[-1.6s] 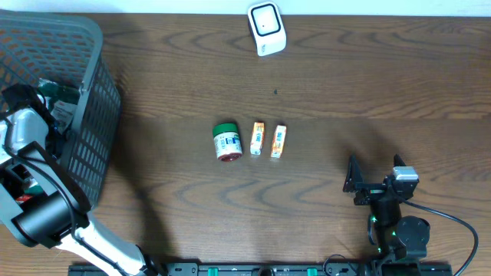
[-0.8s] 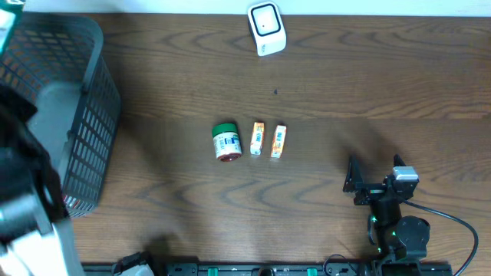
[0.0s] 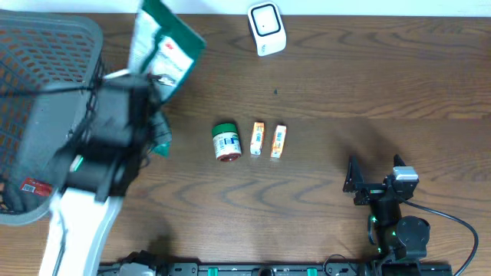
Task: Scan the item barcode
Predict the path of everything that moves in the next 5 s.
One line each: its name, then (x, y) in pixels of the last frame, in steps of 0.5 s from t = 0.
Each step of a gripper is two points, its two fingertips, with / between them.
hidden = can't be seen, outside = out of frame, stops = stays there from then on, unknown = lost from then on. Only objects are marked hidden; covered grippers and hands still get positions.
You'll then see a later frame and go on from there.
green 3M packet: (160, 71) (173, 101) (186, 131) stops
red Nescafe stick sachet: (51, 193) (51, 193) (51, 193) (51, 193) (51, 193) (51, 193) (51, 193) (45, 173) (43, 140) (83, 116) (164, 137)
robot's left gripper: (147, 118)/(150, 117) (181, 146)/(184, 145) (175, 155)/(199, 146) (146, 117)/(171, 105) outside/(20, 92) (10, 188)/(24, 159) (41, 204)/(53, 177) (58, 186)/(58, 184) outside (88, 122)/(91, 119) (163, 135)/(167, 132)

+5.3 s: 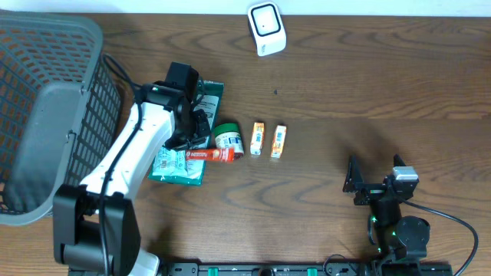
red Nescafe stick sachet: (209, 155) (210, 171) stops
robot's left gripper: (194, 141)/(199, 140) (185, 152)/(202, 147) (165, 149)/(183, 145) (133, 147)/(156, 139) (128, 144)/(161, 131) stops
robot's right gripper: (352, 157)/(392, 156) (352, 157)/(392, 156) (352, 157)/(392, 156) (352, 157)/(392, 156) (352, 157)/(392, 156) (352, 156)/(392, 156) (353, 156)/(392, 156) (353, 156)/(392, 156) (355, 155)/(396, 156) (382, 123)/(432, 127) (347, 103)/(353, 105)

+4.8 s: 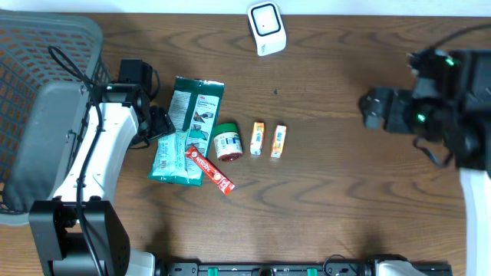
small orange box: (278, 141) (278, 141) (278, 141) (278, 141) (294, 146) (295, 146) (295, 146) hidden hidden hidden (297, 110)
robot's right gripper: (363, 102)/(409, 107) (303, 118)/(320, 121) (269, 138)/(286, 139) (274, 138)/(291, 139) (310, 146)/(326, 146) (285, 141)/(301, 142) (278, 148)/(290, 147) (289, 148)/(300, 147) (290, 154)/(301, 151) (304, 159)/(304, 159) (285, 109)/(285, 109)

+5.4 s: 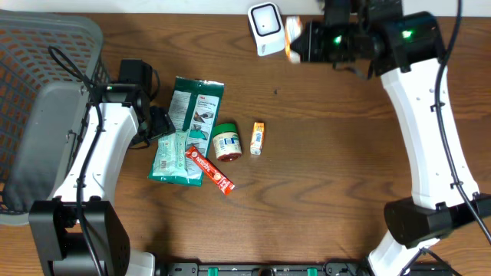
small orange box: (293, 39) hidden (255, 9) (272, 12) (296, 28) (360, 86) (408, 134) (425, 145) (439, 154) stops
robot's right gripper: (293, 45)/(293, 45) outside (261, 11)/(261, 11) (271, 14)/(271, 14) (293, 17)/(293, 17) (366, 98)/(366, 98) (409, 140)/(409, 140) (409, 143)/(446, 155) (392, 119)/(429, 133) (311, 124)/(328, 131) (265, 120)/(265, 120)

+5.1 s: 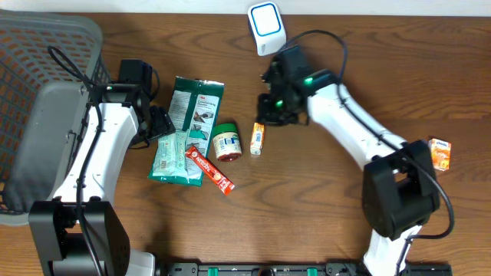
small orange box: (257, 138) (257, 138) (257, 138) (266, 141) (275, 143) (275, 143) hidden hidden hidden hidden (279, 143)
robot's right gripper: (256, 120)/(256, 120) (250, 128)/(251, 128) (249, 127)/(249, 127) (277, 138)/(279, 138) (252, 132)/(281, 128) (237, 136)/(237, 136) (243, 139)/(244, 138) (262, 149)/(263, 149) (274, 145)/(281, 143) (276, 131)/(294, 126) (279, 145)/(289, 141)

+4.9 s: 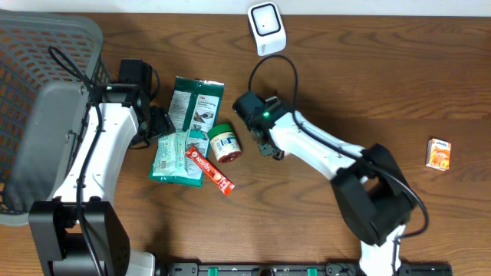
small orange box: (279, 143) (279, 143) (280, 143) (281, 143) (281, 143) (281, 143) (282, 144) (283, 120) (283, 79) (282, 38) (265, 16)
robot's right gripper: (277, 143)/(290, 138) (279, 145)/(289, 141) (274, 140)/(287, 134) (275, 143)/(285, 138) (277, 145)/(285, 141) (279, 146)/(285, 142) (282, 146)/(282, 146) (271, 114)/(271, 114) (277, 89)/(277, 89) (286, 37)/(286, 37) (267, 15)/(267, 15)

